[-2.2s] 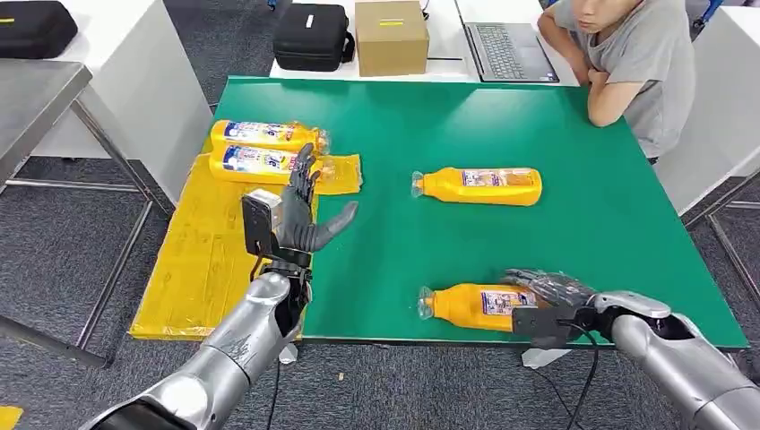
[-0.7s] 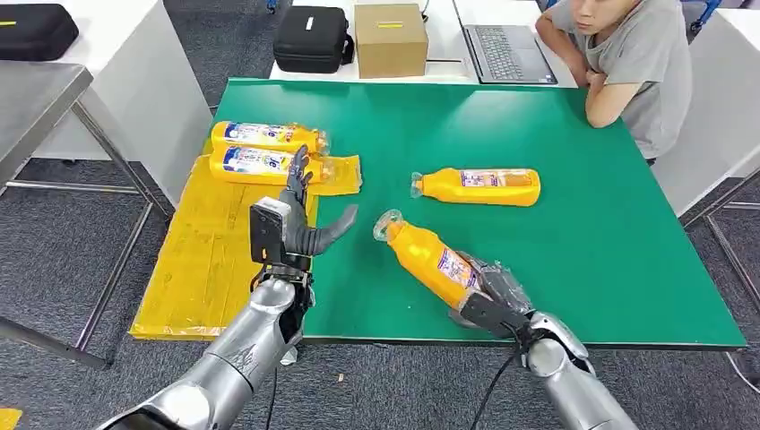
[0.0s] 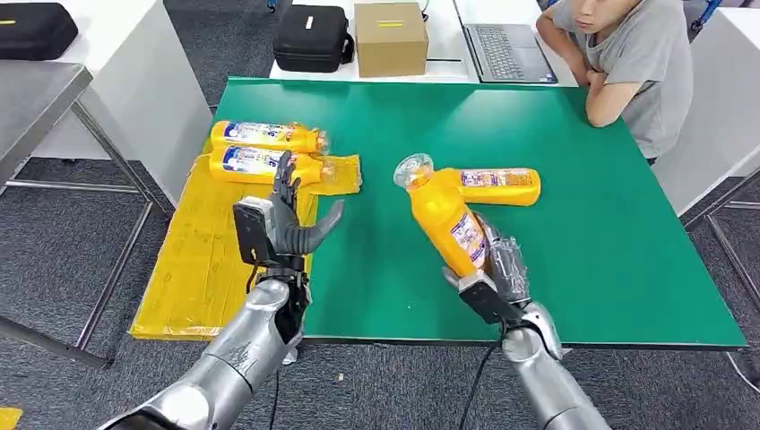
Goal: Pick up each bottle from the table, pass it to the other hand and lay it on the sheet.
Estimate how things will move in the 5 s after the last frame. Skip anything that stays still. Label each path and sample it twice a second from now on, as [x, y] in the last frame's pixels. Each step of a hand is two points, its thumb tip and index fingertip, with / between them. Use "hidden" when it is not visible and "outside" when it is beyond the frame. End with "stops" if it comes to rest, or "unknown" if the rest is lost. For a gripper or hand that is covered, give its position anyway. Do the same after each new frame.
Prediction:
orange detergent bottle: [451, 222] [447, 221] [433, 228] [435, 229] [438, 226] [442, 223] [431, 221] [420, 218] [405, 214] [387, 208] [376, 210]
left robot hand: [342, 202]/[289, 152] [349, 221]/[299, 176] [362, 230]/[315, 183] [375, 241]/[331, 188] [387, 254]/[349, 196] [399, 267]/[367, 203] [408, 269]/[377, 206] [416, 272]/[386, 210] [416, 275]/[387, 216] [407, 274]/[377, 220] [400, 270]/[371, 220]
right robot hand: [445, 270]/[475, 214] [436, 270]/[477, 219] [424, 276]/[463, 222] [424, 275]/[464, 223] [428, 270]/[468, 219] [432, 266]/[473, 215] [425, 271]/[463, 216] [418, 276]/[453, 217] [404, 274]/[436, 214] [390, 271]/[419, 208] [380, 270]/[407, 208]

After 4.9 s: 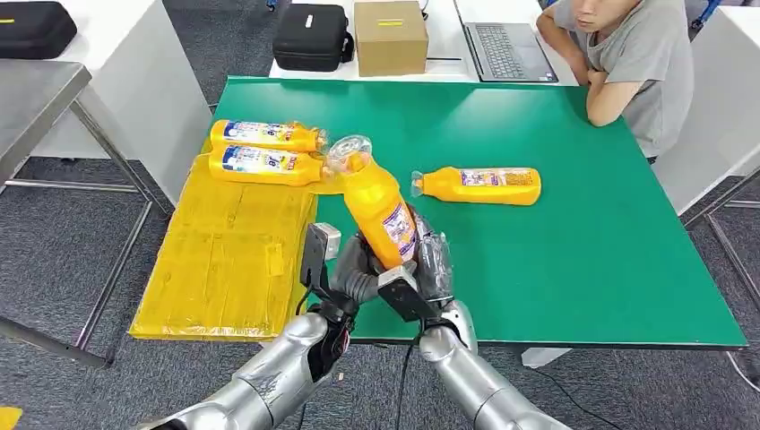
orange detergent bottle: [379, 208] [367, 216] [361, 219] [362, 228] [362, 229] [360, 229] [360, 230] [361, 231] [358, 229] [354, 225] [341, 217]
left robot hand: [399, 273]/[373, 221] [403, 257]/[362, 215] [401, 248]/[356, 211] [399, 247]/[355, 213] [400, 244]/[356, 214] [397, 240]/[355, 214] [397, 240]/[355, 214] [399, 241]/[356, 215] [394, 237]/[352, 212] [387, 233]/[346, 208] [370, 222]/[329, 200]
right robot hand: [382, 270]/[410, 207] [372, 273]/[398, 214] [367, 280]/[393, 215] [367, 286]/[394, 226] [367, 287]/[395, 227] [365, 287]/[393, 223] [363, 289]/[392, 222] [360, 294]/[393, 221] [360, 298]/[392, 225] [361, 301]/[391, 231] [367, 299]/[398, 230]

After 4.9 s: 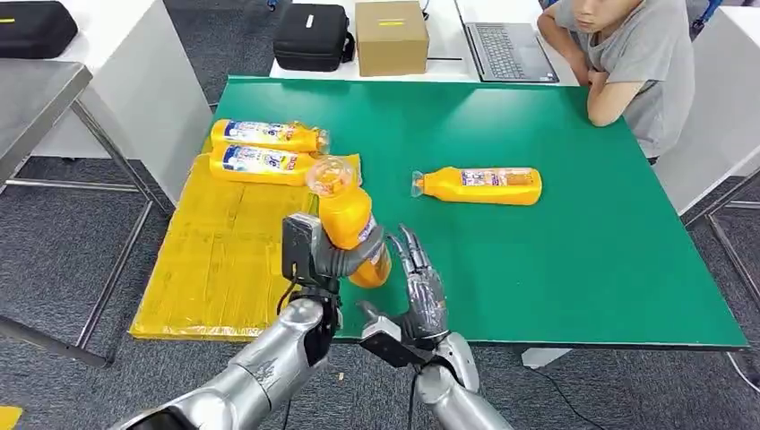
orange detergent bottle: [350, 222] [325, 207] [289, 209] [257, 222] [251, 240] [252, 241] [257, 248] [263, 256] [266, 261] stops
left robot hand: [382, 229]/[342, 205] [355, 215]/[303, 188] [292, 239]/[293, 181] [273, 245]/[268, 190] [267, 260]/[268, 213] [267, 263]/[274, 217] [272, 271]/[280, 225] [276, 279]/[286, 233] [279, 284]/[289, 238] stops
right robot hand: [361, 304]/[391, 235] [398, 280]/[439, 217] [404, 285]/[448, 225] stops

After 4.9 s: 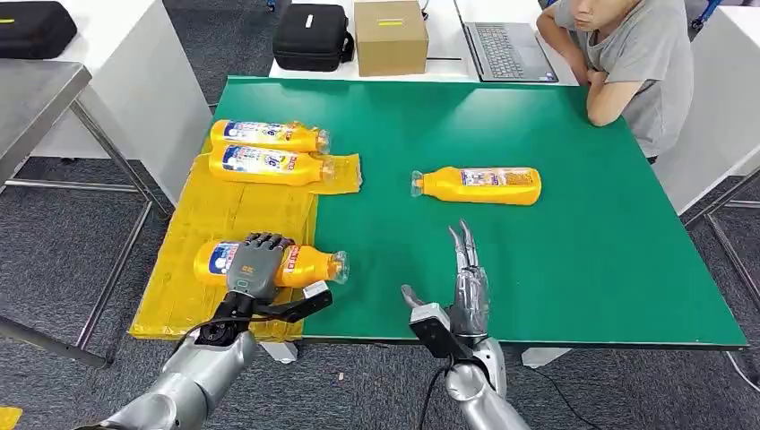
orange detergent bottle: [480, 185] [480, 185] [480, 185] [480, 185] [480, 185] [480, 185] [480, 185] [480, 185] [480, 185] [480, 185] [513, 260]
left robot hand: [279, 286]/[291, 240] [280, 286]/[292, 241] [290, 280]/[297, 224] [300, 285]/[311, 225] [327, 306]/[347, 247] [357, 315]/[368, 256] [373, 302]/[382, 239] [382, 298]/[395, 231] [363, 244]/[329, 173] [349, 224]/[296, 154] [327, 224]/[263, 163]
right robot hand: [404, 286]/[450, 227] [404, 285]/[449, 226] [404, 282]/[449, 223] [406, 281]/[451, 222] [413, 279]/[459, 220] [417, 281]/[464, 223] [422, 282]/[467, 224] [425, 281]/[473, 224] [438, 262]/[513, 210] [449, 254]/[539, 204] [435, 269]/[522, 215]
human hand on the left: [588, 70]/[585, 86] [588, 70]/[585, 86] [588, 70]/[585, 86] [588, 70]/[585, 86] [588, 71]/[585, 86] [588, 71]/[585, 87] [588, 71]/[585, 87] [588, 71]/[585, 87] [589, 70]/[586, 86] [600, 65]/[592, 77] [473, 144]/[457, 155]
human hand on the right: [596, 72]/[589, 76] [596, 72]/[589, 76] [596, 72]/[589, 76] [596, 72]/[589, 76] [595, 73]/[588, 77] [595, 74]/[588, 77] [595, 74]/[588, 77] [595, 74]/[588, 77] [595, 71]/[588, 74] [540, 77]/[534, 92] [546, 218]/[548, 248]

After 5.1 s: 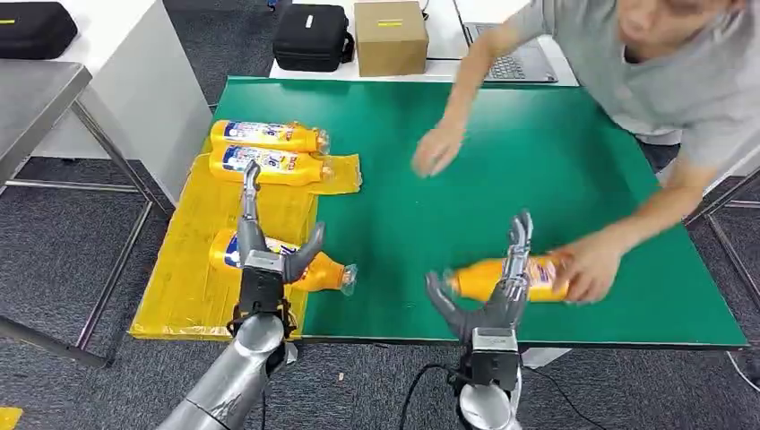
orange detergent bottle: [279, 263] [270, 222] [270, 203] stops
orange detergent bottle: [521, 279] [517, 294] stops
left robot hand: [322, 225]/[255, 165] [303, 227]/[236, 173] [319, 237]/[249, 178] [343, 246]/[274, 178] [342, 240]/[274, 169] [328, 235]/[256, 169] [315, 238]/[241, 175] [303, 241]/[229, 181] [304, 241]/[232, 183] [309, 238]/[239, 180] [311, 233]/[243, 175]
right robot hand: [431, 273]/[517, 219] [387, 304]/[459, 240] [386, 320]/[447, 250] [385, 331]/[438, 261] [385, 337]/[443, 266] [418, 343]/[474, 275] [466, 350]/[513, 284] [515, 356]/[555, 289] [533, 355]/[580, 288] [533, 340]/[573, 276] [524, 324]/[553, 263]
human hand on the left: [441, 164]/[423, 175] [357, 200]/[343, 208] [353, 207]/[337, 215] [461, 124]/[446, 130] [565, 55]/[558, 65] [597, 58]/[591, 72] [599, 64]/[593, 78] [601, 57]/[597, 70] [601, 58]/[597, 73] stops
human hand on the right: [551, 253]/[555, 286] [548, 268]/[550, 303] [543, 235]/[545, 265] [566, 122]/[561, 141] [586, 64]/[576, 74] [597, 66]/[588, 73] [603, 66]/[594, 74] stops

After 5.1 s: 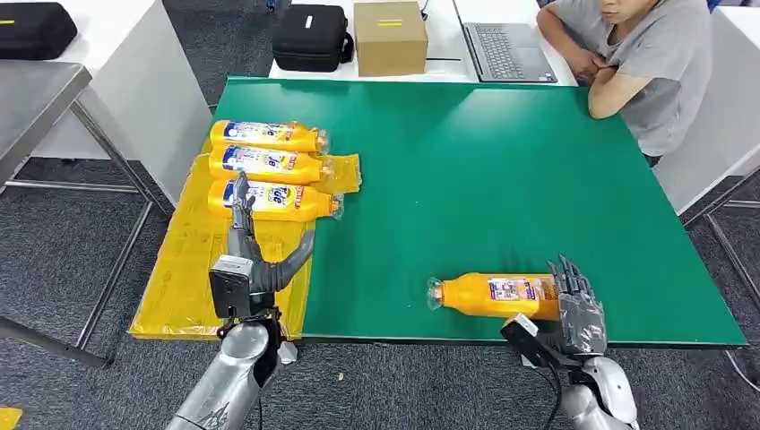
orange detergent bottle: [512, 296] [508, 291] [502, 276] [503, 275] [503, 273] [492, 271] [496, 255] [481, 240] [463, 241] stops
left robot hand: [311, 232]/[243, 175] [312, 233]/[246, 177] [313, 228]/[247, 173] [313, 226]/[246, 171] [313, 224]/[246, 168] [311, 225]/[242, 178] [325, 233]/[265, 190] [354, 249]/[302, 194] [395, 281]/[357, 215] [417, 301]/[389, 228] [420, 302]/[393, 230]
right robot hand: [521, 322]/[550, 261] [518, 317]/[545, 259] [517, 303]/[530, 259] [519, 302]/[529, 259] [521, 302]/[529, 259] [508, 309]/[526, 267] [506, 297]/[533, 259] [489, 283]/[524, 242] [474, 286]/[509, 244] stops

